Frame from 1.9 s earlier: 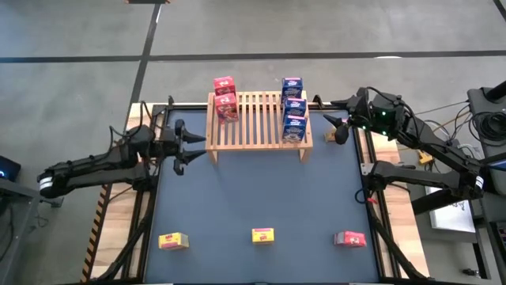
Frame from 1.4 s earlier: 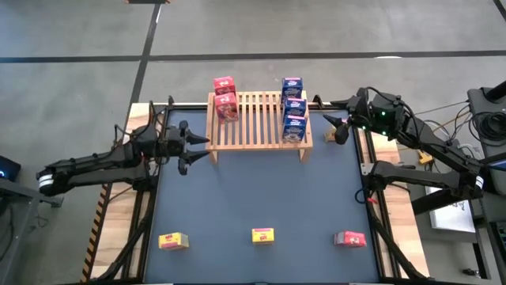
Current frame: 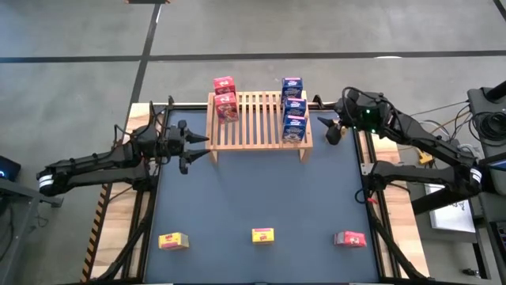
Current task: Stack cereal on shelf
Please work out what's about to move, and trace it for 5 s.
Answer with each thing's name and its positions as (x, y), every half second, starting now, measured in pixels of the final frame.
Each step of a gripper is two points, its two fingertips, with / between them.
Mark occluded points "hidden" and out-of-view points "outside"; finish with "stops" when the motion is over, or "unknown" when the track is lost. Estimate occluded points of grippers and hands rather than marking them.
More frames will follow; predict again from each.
robot's left gripper: (209, 140)/(210, 149) (209, 140)/(210, 150) (207, 136)/(209, 146) (204, 131)/(207, 140) stops
robot's right gripper: (317, 117)/(323, 107) (325, 115)/(331, 105) (333, 110)/(341, 101) (334, 119)/(340, 109) (335, 129)/(343, 117) (335, 132)/(342, 119) (336, 135)/(341, 121) (336, 135)/(340, 122) (336, 128)/(341, 115) stops

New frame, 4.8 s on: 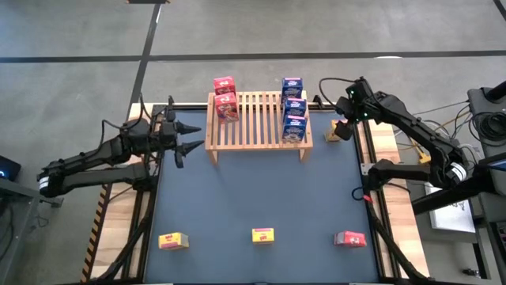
yellow cereal box: (334, 131) (334, 131) (334, 131) (334, 130) (334, 129) (335, 117) (337, 96) (333, 73) (312, 58) (285, 55) (272, 71)
robot's right gripper: (336, 124)/(343, 112) (335, 127)/(340, 115) (335, 124)/(340, 111) (337, 128)/(340, 116) (337, 131)/(339, 120) (337, 128)/(338, 122) (339, 107)/(342, 101) (341, 74)/(345, 68) (318, 62)/(321, 55) (289, 57)/(291, 50) (273, 74)/(274, 67)

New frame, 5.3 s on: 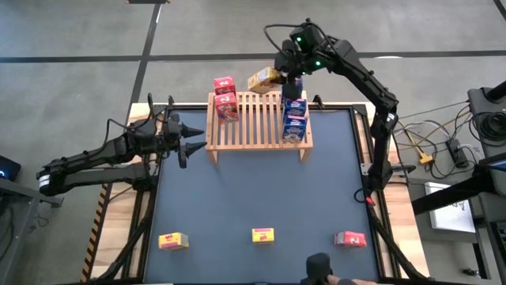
yellow cereal box: (265, 81) (261, 85) (261, 85) (262, 86) (263, 87) (263, 89) (263, 93) stops
robot's right gripper: (272, 82)/(272, 75) (267, 87)/(267, 80) (268, 87)/(268, 80) (268, 88)/(268, 81) (271, 89)/(271, 82) (268, 93)/(267, 84) (265, 95)/(264, 87) (264, 95)/(263, 87) (262, 94)/(262, 85) (260, 98)/(259, 89) (259, 97)/(259, 87)

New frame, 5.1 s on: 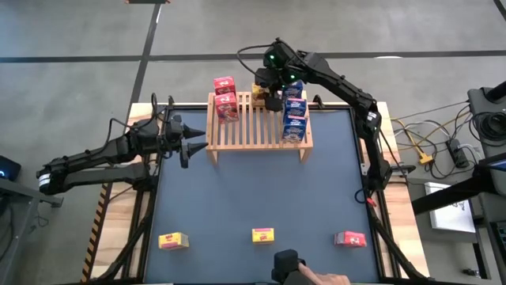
robot's left gripper: (206, 134)/(208, 143) (206, 134)/(208, 143) (206, 134)/(208, 143) (206, 135)/(208, 144) (204, 138)/(205, 147) (202, 144)/(202, 154) (202, 148)/(202, 158) (204, 155)/(203, 166) (194, 156)/(194, 166) (184, 172)/(186, 181) (175, 198)/(178, 209)
robot's right gripper: (259, 97)/(259, 86) (259, 97)/(258, 84) (261, 94)/(261, 80) (263, 92)/(263, 77) (274, 99)/(274, 82) (286, 114)/(285, 97) (297, 126)/(297, 110) (304, 139)/(303, 124) stops

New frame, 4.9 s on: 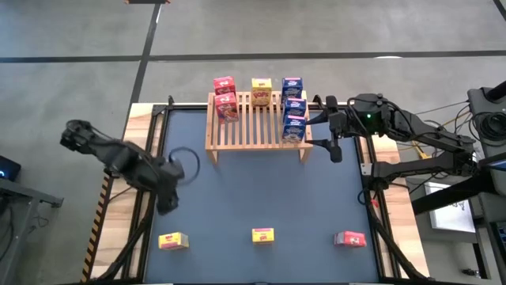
yellow cereal box: (173, 241) (173, 241) (173, 241) (173, 241) (173, 241) (175, 240) (176, 237) (195, 207) (203, 189) (213, 179) (221, 172)
robot's left gripper: (174, 189)/(178, 200) (168, 219)/(171, 231) (166, 224)/(172, 242) (163, 231)/(167, 248) (164, 229)/(168, 247) (169, 235)/(172, 249) (172, 236)/(174, 243) (188, 205)/(190, 212) (196, 188)/(198, 195) (203, 177)/(206, 184) (216, 170)/(219, 178)
robot's right gripper: (304, 141)/(304, 125) (304, 141)/(303, 125) (301, 145)/(299, 129) (298, 144)/(297, 129) (295, 143)/(294, 128) (294, 144)/(293, 129) (294, 144)/(293, 128) (293, 141)/(292, 125) (291, 140)/(289, 124) (286, 143)/(283, 127) (286, 143)/(283, 127)

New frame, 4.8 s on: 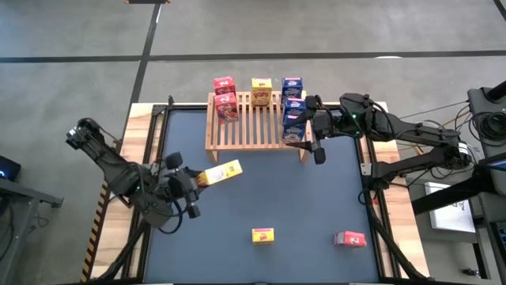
yellow cereal box: (219, 173) (225, 169) (231, 165) (236, 160) (239, 158) (245, 156) (248, 155) (247, 153) (248, 146) (254, 136) (257, 134)
robot's left gripper: (211, 172)/(214, 179) (219, 165)/(222, 172) (225, 162)/(227, 169) (228, 160)/(231, 167) (229, 156)/(232, 163) (238, 153)/(240, 160) (239, 154)/(241, 161) (239, 153)/(242, 160) (232, 144)/(237, 159) (219, 144)/(226, 160) (221, 142)/(227, 158)
robot's right gripper: (286, 143)/(283, 127) (284, 146)/(281, 130) (276, 148)/(273, 132) (274, 152)/(270, 131) (259, 163)/(252, 142) (247, 167)/(239, 146) (242, 164)/(237, 147) (243, 159)/(240, 151) (246, 151)/(244, 143) (257, 142)/(254, 134) (263, 138)/(261, 129)

